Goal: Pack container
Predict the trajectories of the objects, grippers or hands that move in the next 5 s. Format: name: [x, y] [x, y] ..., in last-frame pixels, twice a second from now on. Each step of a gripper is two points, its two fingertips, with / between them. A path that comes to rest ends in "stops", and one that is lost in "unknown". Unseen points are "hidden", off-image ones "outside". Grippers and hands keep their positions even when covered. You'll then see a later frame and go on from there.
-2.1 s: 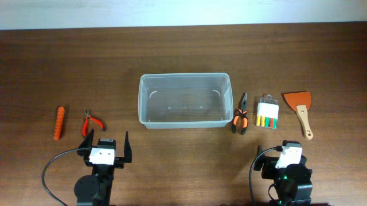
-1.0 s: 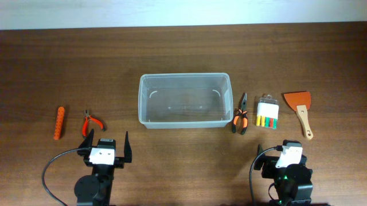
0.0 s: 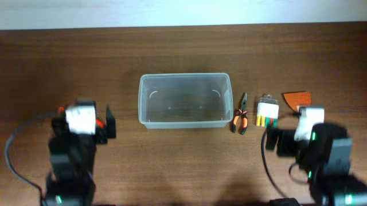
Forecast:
orange scraper with wooden handle: [300, 113] [300, 113] [300, 113] [300, 113] [300, 113] [299, 113] [292, 103] [274, 76] [256, 50] [203, 78] [194, 95]
robot's left gripper: [68, 106]/[104, 104] [69, 82]/[101, 81] [77, 86]/[106, 84] stops
robot's right gripper: [268, 123]/[302, 124] [280, 98]/[311, 103] [303, 106]/[331, 112] [291, 120]/[314, 120] [292, 117]/[312, 117] [292, 115]/[307, 114] [295, 114]/[304, 114] [304, 106]/[309, 106] [267, 47]/[272, 45] [189, 80]/[191, 75] [194, 98]/[196, 91]

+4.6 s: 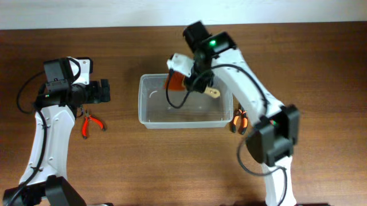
orange scraper with wooden handle: [191, 86] [195, 97] stops
pack of coloured screwdrivers: [267, 112] [267, 112] [267, 112] [267, 112] [267, 112] [267, 112] [270, 113] [243, 93] [208, 68] [178, 104] [170, 113]
robot's right gripper: [190, 88]/[192, 84] [197, 99]/[199, 89] [227, 72]/[246, 50] [271, 78]/[297, 85] [259, 101]/[283, 107] [256, 109]/[280, 111] [261, 110]/[276, 112] [266, 93]/[281, 94] [196, 62]/[210, 53] [170, 106]/[177, 93] [171, 116]/[179, 93]

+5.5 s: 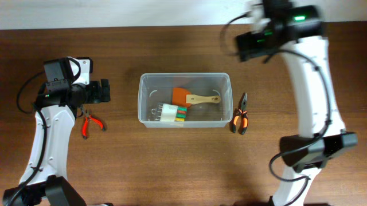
orange and black long-nose pliers: [241, 114] [241, 114] [241, 114] [241, 114] [243, 114] [245, 113] [250, 111] [241, 107] [223, 101] [204, 96] [197, 98]
robot's right gripper: [243, 51]/[274, 45] [246, 99]/[271, 105] [242, 116]/[265, 120] [243, 120]/[261, 123] [246, 120]/[261, 122] [249, 118]/[257, 118] [252, 117]/[256, 117] [264, 117]/[265, 117] [236, 64]/[236, 64] [205, 86]/[205, 86] [206, 92]/[204, 86]

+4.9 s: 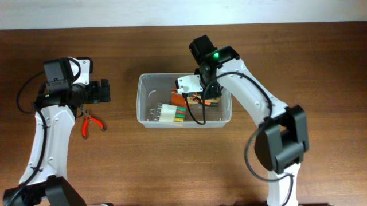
small red-handled cutters: [92, 124] [92, 124] [92, 124] [92, 124] [92, 124] [93, 123] [90, 118] hidden hidden [191, 105] [193, 109]
robot's left gripper: [79, 86]/[107, 85] [79, 86]/[107, 85] [79, 86]/[107, 85] [80, 115]/[104, 105] [88, 133]/[106, 119] [93, 125]/[103, 115] [97, 119]/[98, 119] [91, 63]/[91, 63] [177, 76]/[178, 77] [192, 99]/[193, 107] [171, 61]/[188, 85]
robot's right gripper: [204, 91]/[204, 91] [201, 88]/[209, 63] [259, 60]/[290, 60] [304, 60]/[331, 77] [301, 65]/[327, 83] stops

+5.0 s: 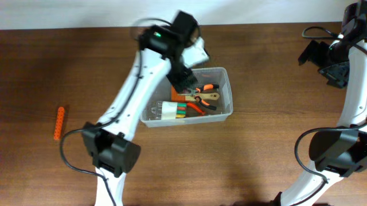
clear plastic container: [185, 97] [185, 97] [185, 97] [185, 97] [185, 97] [185, 97] [185, 95] [184, 92] [183, 88] stops
orange scraper with wooden handle: [194, 95] [194, 95] [194, 95] [194, 95] [194, 95] [194, 95] [194, 93] [193, 90] [192, 88] stops
pack of coloured screwdrivers: [170, 110] [170, 110] [170, 110] [170, 110] [170, 110] [170, 110] [169, 108] [168, 105] [167, 102] stops
orange and black long-nose pliers: [199, 96] [199, 96] [199, 96] [199, 96] [199, 96] [199, 96] [199, 95] [198, 92] [197, 89] stops
small red-handled cutters: [193, 109] [193, 109] [193, 109] [193, 109] [193, 109] [193, 109] [192, 107] [192, 104] [192, 100] stops
orange perforated bit holder: [59, 123] [59, 123] [59, 123] [59, 123] [60, 122] [62, 107] [85, 95] [121, 91] [157, 87] [169, 84] [167, 84]
robot's left gripper: [166, 59]/[184, 82] [71, 70]/[101, 76] [40, 109]/[68, 105] [51, 114]/[71, 113] [61, 114]/[67, 114] [66, 113]/[70, 113] [98, 52]/[102, 54] [193, 67]/[195, 71] [176, 73]/[183, 93] [154, 26]/[176, 52] outside/[50, 33]
robot's right gripper: [301, 64]/[327, 81] [301, 65]/[326, 82] [301, 65]/[326, 82] [301, 64]/[327, 81] [301, 64]/[327, 81] [301, 64]/[327, 81] [301, 63]/[327, 80] [301, 63]/[327, 80] [301, 62]/[327, 80] [295, 53]/[322, 65] [284, 52]/[335, 44]

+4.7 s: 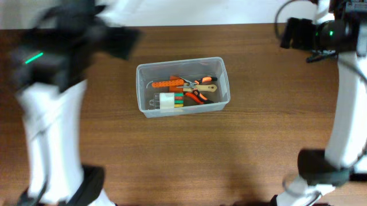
robot's left gripper: [85, 8]/[125, 28] outside/[39, 34] outside/[39, 34] outside/[39, 34] outside/[39, 34] outside/[39, 34] outside/[39, 34] outside/[39, 34] outside/[39, 35] [11, 70]/[63, 69] [69, 120]/[107, 120]
robot's right gripper: [281, 34]/[316, 40] [314, 83]/outside [354, 121]/outside [350, 123]/outside [312, 136]/[360, 137] [259, 139]/[289, 137] [254, 144]/[282, 142] [250, 150]/[277, 148] stops

